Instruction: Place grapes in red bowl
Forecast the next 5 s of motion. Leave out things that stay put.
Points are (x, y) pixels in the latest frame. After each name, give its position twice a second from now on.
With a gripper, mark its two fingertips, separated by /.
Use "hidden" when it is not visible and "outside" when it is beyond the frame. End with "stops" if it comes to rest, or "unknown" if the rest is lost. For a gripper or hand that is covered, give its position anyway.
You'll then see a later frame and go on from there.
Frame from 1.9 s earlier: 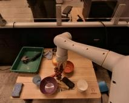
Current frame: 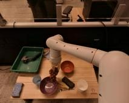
bunch of grapes: (54, 74) (57, 71) (61, 68) (65, 65) (66, 65) (67, 65) (67, 64) (67, 65) (68, 67) stops
robot's right gripper: (56, 71)/(53, 71) (58, 67)/(57, 67) (62, 64)/(62, 64) (66, 61)/(65, 61) (68, 61)/(67, 61) (69, 61)/(68, 61) (71, 61)/(66, 61) (75, 61)/(62, 60) stops

